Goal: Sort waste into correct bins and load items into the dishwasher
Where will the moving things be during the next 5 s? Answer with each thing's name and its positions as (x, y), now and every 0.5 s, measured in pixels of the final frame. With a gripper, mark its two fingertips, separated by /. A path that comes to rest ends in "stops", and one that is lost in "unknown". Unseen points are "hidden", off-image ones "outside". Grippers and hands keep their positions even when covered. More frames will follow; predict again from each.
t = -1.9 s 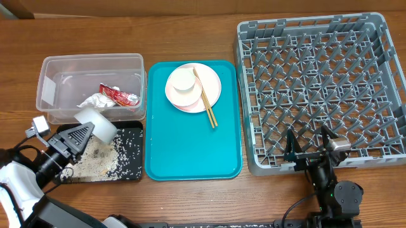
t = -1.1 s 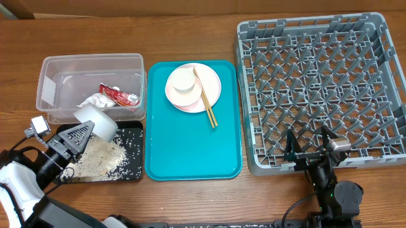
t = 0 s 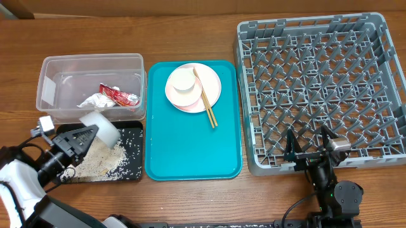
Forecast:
white bowl: (100, 129) (147, 116) (186, 136) (178, 137) (178, 134) stops
robot's left gripper: (99, 126)/(99, 126) (148, 109)/(148, 109) (205, 136)/(205, 136) (193, 139)/(194, 139) (193, 136)/(193, 136) (192, 134)/(193, 134) (185, 124)/(185, 124) (158, 89)/(172, 82) (109, 84)/(130, 61) (105, 84)/(125, 60) (105, 84)/(125, 60)
robot's right gripper: (290, 130)/(322, 126) (290, 130)/(322, 126) (290, 130)/(322, 126) (290, 130)/(322, 126) (290, 130)/(322, 126) (290, 130)/(322, 126) (290, 130)/(322, 126) (288, 131)/(319, 126) (289, 120)/(321, 112) (232, 65)/(259, 63) (196, 81)/(198, 81)

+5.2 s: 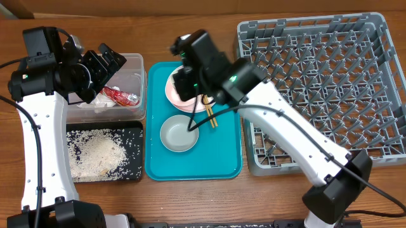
white cup: (183, 80) hidden hidden hidden hidden hidden hidden hidden (229, 35) (257, 30) (252, 37)
robot's right gripper: (181, 80)/(181, 80) (167, 73)/(176, 69) (164, 86)/(174, 80) (167, 89)/(176, 83) (175, 87)/(184, 81) (179, 89)/(187, 84) (181, 87)/(185, 85) (183, 83)/(183, 83) (211, 45)/(212, 45) (266, 29)/(266, 29) (256, 40)/(256, 40)

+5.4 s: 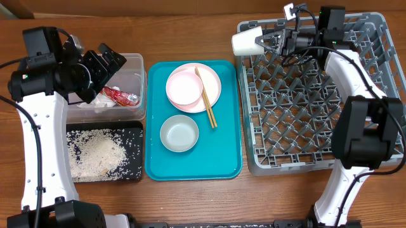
white cup: (248, 42) (243, 45) (242, 44) (251, 33) (250, 33) (250, 33) (250, 33) (250, 33) hidden hidden hidden
robot's right gripper: (256, 41)/(256, 41) (246, 47)/(246, 47) (247, 49)/(248, 49) (251, 50)/(251, 50) (260, 52)/(260, 52) (268, 34)/(271, 35) (227, 9)/(227, 9) (244, 16)/(244, 16) (248, 29)/(248, 28) (250, 42)/(250, 42) (259, 50)/(260, 50)

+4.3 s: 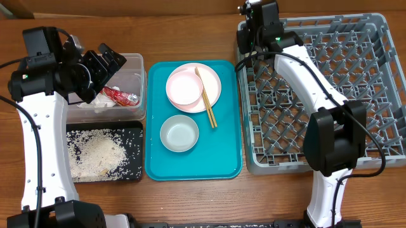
wooden chopstick: (206, 97) (206, 97) (206, 97) (206, 97) (206, 97) (206, 97) (206, 97) (207, 97) (209, 97) (220, 91) (241, 79)
robot's right gripper: (247, 35)/(248, 35) (252, 45)/(252, 45) (247, 73)/(248, 73) (227, 87)/(229, 86) (209, 97)/(215, 96) (208, 103)/(215, 101) (211, 109)/(218, 108) (213, 113)/(220, 111) (213, 117)/(220, 115) (216, 117)/(217, 117) (220, 106)/(221, 106)

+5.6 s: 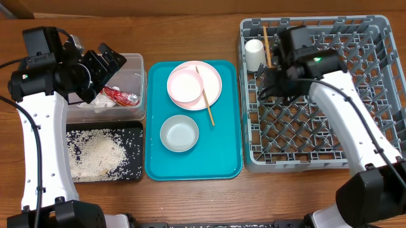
wooden chopstick: (269, 65) (279, 70) (277, 78) (275, 87) (273, 95) stops
wooden chopstick: (205, 96) (205, 96) (205, 96) (205, 96) (205, 96) (205, 96) (205, 96) (205, 96) (205, 96) (206, 95) (211, 90)
robot's right gripper: (273, 89)/(273, 89) (280, 94)/(281, 94) (279, 101)/(280, 101) (276, 102)/(282, 102) (247, 96)/(251, 96) (204, 108)/(213, 104) (203, 107)/(213, 103) (203, 111)/(213, 107) (207, 114)/(212, 112) (209, 116)/(213, 115) (212, 117)/(213, 117)

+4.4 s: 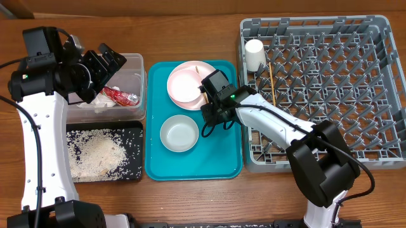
wooden chopstick: (205, 96) (210, 91) (214, 86) (239, 72) (267, 67) (273, 76) (269, 87) (267, 92) stops
robot's right gripper: (209, 116)/(213, 115) (212, 117)/(213, 117) (216, 114)/(217, 114) (243, 94)/(243, 94) (275, 94)/(275, 94) (277, 102)/(278, 103) (276, 102)/(279, 102) (274, 101)/(277, 101) (217, 108)/(223, 107) (158, 147)/(163, 141) (157, 149)/(165, 141)

